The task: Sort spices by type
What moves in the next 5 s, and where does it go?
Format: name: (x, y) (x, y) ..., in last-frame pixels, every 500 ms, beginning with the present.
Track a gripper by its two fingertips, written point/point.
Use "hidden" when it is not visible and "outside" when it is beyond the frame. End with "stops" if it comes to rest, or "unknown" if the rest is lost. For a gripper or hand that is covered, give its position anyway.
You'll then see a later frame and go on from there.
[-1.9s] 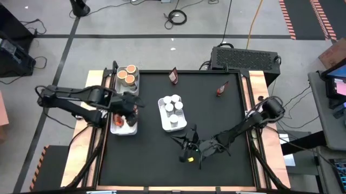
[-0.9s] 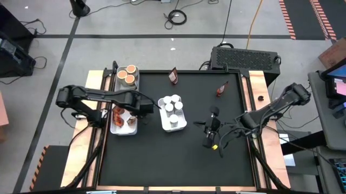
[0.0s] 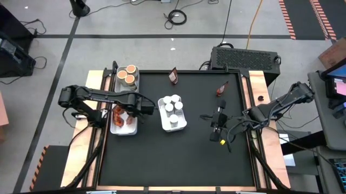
red spice pouch: (130, 119) (128, 118) (126, 117) hidden hidden hidden hidden hidden hidden (125, 111) (125, 111)
left gripper: (130, 118)/(132, 116) (128, 118)/(130, 115) (125, 117)/(127, 115) (124, 116)/(126, 114) (124, 114)/(126, 112) (123, 114)/(126, 111) (123, 114)/(126, 110) (124, 113)/(128, 108) (142, 107)/(147, 99) (164, 94)/(167, 85) (169, 78)/(174, 70)
right gripper: (200, 117)/(200, 115) (198, 113)/(199, 112) (197, 110)/(198, 108) (196, 109)/(197, 107) (196, 109)/(196, 108) (196, 110)/(196, 108) (195, 110)/(196, 108) (195, 109)/(196, 108) (198, 109)/(199, 108) (204, 107)/(204, 105) (208, 105)/(209, 103)

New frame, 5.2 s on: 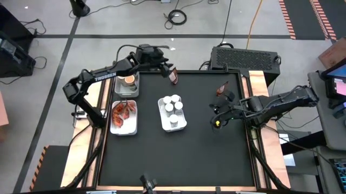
red spice pouch with white label: (174, 76) (174, 76) (174, 76) (174, 76) (174, 76) (174, 76) (174, 75) (174, 68) (166, 74) (150, 98) (129, 111)
left gripper: (169, 75)/(175, 68) (169, 74)/(177, 67) (169, 74)/(177, 69) (169, 75)/(178, 71) (170, 76)/(178, 73) (171, 79)/(177, 77) (172, 77)/(175, 76) (172, 71)/(175, 70) (164, 76)/(166, 74) (148, 99)/(150, 97) (128, 112)/(130, 110)
right gripper: (209, 106)/(209, 104) (209, 106)/(210, 104) (208, 106)/(209, 105) (207, 107)/(207, 106) (206, 108)/(206, 106) (205, 109)/(206, 107) (205, 109)/(206, 107) (205, 109)/(206, 107) (205, 109)/(205, 107) (201, 110)/(202, 108) (196, 110)/(197, 109)

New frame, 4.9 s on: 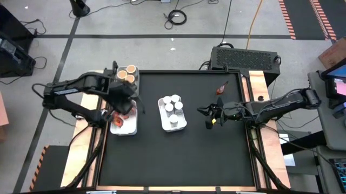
red spice pouch with white label: (130, 110) (126, 115) (123, 120) (123, 123) (123, 124) (124, 125) stops
left gripper: (129, 111)/(131, 109) (125, 116)/(127, 114) (122, 120)/(124, 118) (122, 123)/(124, 122) (122, 124)/(124, 122) (122, 125)/(125, 122) (121, 126)/(126, 123) (120, 127)/(126, 123) (120, 125)/(127, 117) (150, 106)/(156, 98) (190, 91)/(192, 84)
right gripper: (196, 110)/(197, 108) (195, 111)/(195, 110) (195, 112)/(195, 110) (195, 112)/(195, 110) (195, 112)/(195, 110) (195, 112)/(195, 110) (195, 112)/(195, 110) (195, 112)/(195, 110) (195, 112)/(195, 110) (197, 115)/(197, 113) (207, 114)/(208, 112)

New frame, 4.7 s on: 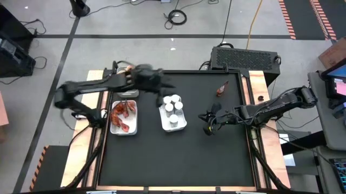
red spice pouch with white label: (222, 89) (222, 89) (222, 89) (222, 89) (222, 89) (220, 86) (219, 82) (211, 75) (178, 69) (156, 88) (147, 105)
left gripper: (170, 94)/(176, 87) (202, 88)/(203, 82) (217, 87)/(216, 81) (219, 90)/(219, 83) (222, 93)/(222, 86) (221, 87)/(220, 82) (220, 81)/(219, 78) (212, 72)/(211, 70) (179, 63)/(179, 61) (157, 82)/(157, 81) (148, 99)/(148, 97)
right gripper: (198, 117)/(198, 115) (213, 112)/(214, 110) (221, 110)/(221, 108) (223, 110)/(223, 108) (225, 110)/(225, 109) (225, 110)/(225, 109) (225, 111)/(225, 109) (225, 111)/(225, 109) (225, 111)/(225, 110) (223, 111)/(223, 110) (217, 111)/(218, 110)

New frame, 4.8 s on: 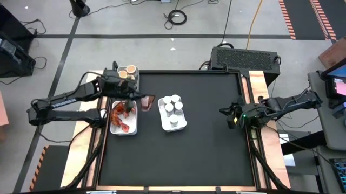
red spice pouch with white label: (147, 102) (147, 108) (148, 114) (148, 119) stops
left gripper: (148, 96)/(148, 95) (148, 103)/(148, 101) (148, 110)/(148, 108) (147, 115)/(147, 113) (146, 114)/(147, 111) (145, 113)/(146, 108) (144, 116)/(147, 110) (147, 117)/(151, 111) (147, 119)/(151, 113) (146, 121)/(150, 116) (146, 121)/(149, 117)
right gripper: (219, 111)/(220, 109) (215, 112)/(215, 110) (210, 113)/(211, 111) (207, 114)/(208, 112) stops

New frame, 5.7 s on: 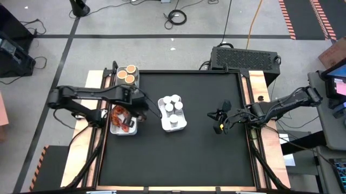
red spice pouch with white label: (139, 117) hidden (129, 120) (129, 121) stops
left gripper: (139, 117)/(141, 115) (129, 116)/(130, 114) (128, 120)/(129, 117) (128, 121)/(130, 119) (127, 122)/(131, 119) (126, 120)/(131, 115) (128, 117)/(132, 111) (132, 113)/(135, 107) (137, 110)/(138, 103) stops
right gripper: (207, 115)/(208, 113) (207, 115)/(208, 113) (207, 115)/(208, 113) (207, 115)/(208, 113) (207, 115)/(208, 113) (207, 115)/(207, 113) (205, 114)/(205, 112) (201, 112)/(202, 111) (198, 111)/(199, 110) (201, 109)/(202, 108) (208, 108)/(209, 106)

